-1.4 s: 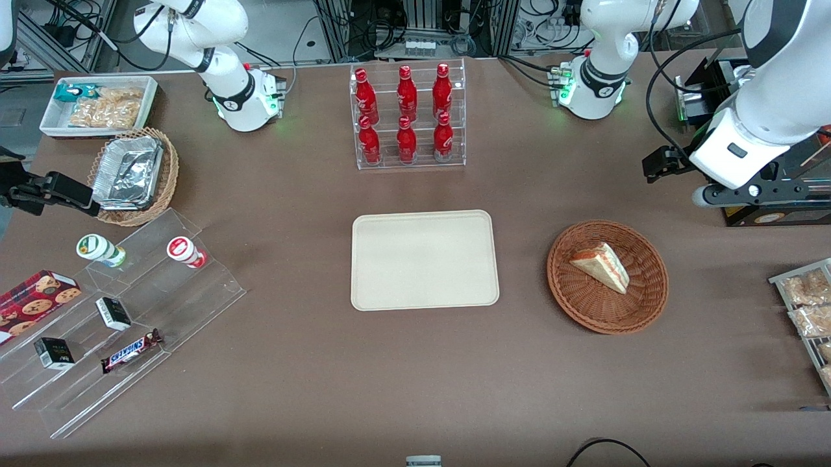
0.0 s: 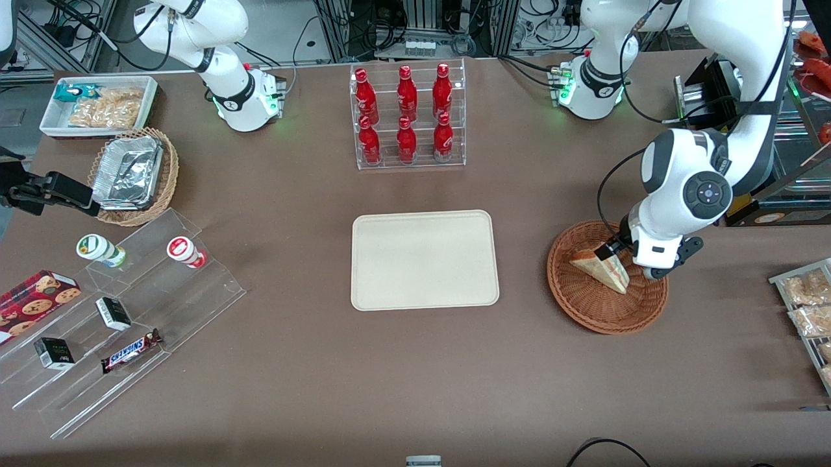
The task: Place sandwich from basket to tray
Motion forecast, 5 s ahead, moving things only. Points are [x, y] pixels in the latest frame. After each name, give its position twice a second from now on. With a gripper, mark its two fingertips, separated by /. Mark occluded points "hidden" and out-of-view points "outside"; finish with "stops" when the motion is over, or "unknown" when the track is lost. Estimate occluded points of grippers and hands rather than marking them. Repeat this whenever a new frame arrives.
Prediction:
triangular sandwich: [601, 267] [601, 267] [601, 267] [601, 267] [601, 267] [601, 267] [602, 269] [599, 275] [563, 272] [497, 264] [451, 264]
gripper: [601, 252]/[630, 231] [601, 263]/[623, 236] [599, 271]/[619, 244] [603, 276]/[622, 248] [601, 271]/[617, 241] [592, 272]/[607, 243] [594, 266]/[601, 252] [608, 267]/[612, 262] [561, 258]/[566, 255] [497, 240]/[503, 239] [443, 245]/[449, 244]

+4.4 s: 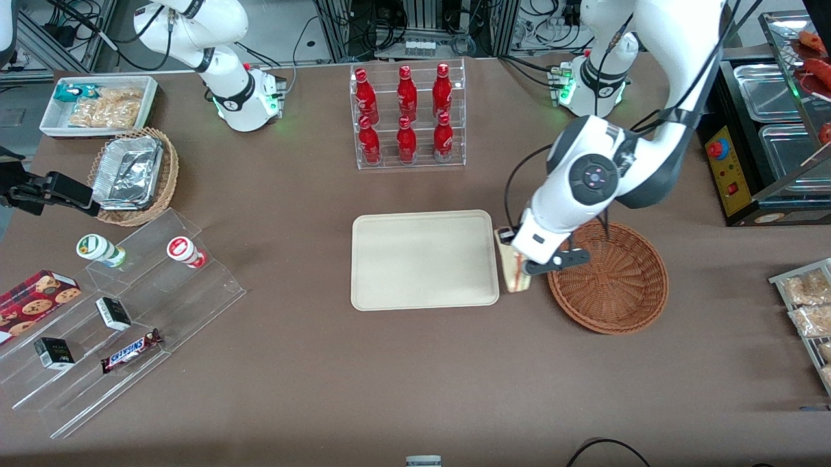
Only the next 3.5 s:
triangular sandwich: [514, 265] [453, 263] [445, 264] [437, 265] [430, 266] stops
gripper: [516, 243]/[522, 242] [450, 239]/[456, 239] [437, 252]/[442, 251] [426, 252]/[440, 249] [427, 275]/[462, 266] [488, 270]/[530, 257] [595, 242]/[644, 231] [668, 187]/[724, 182]

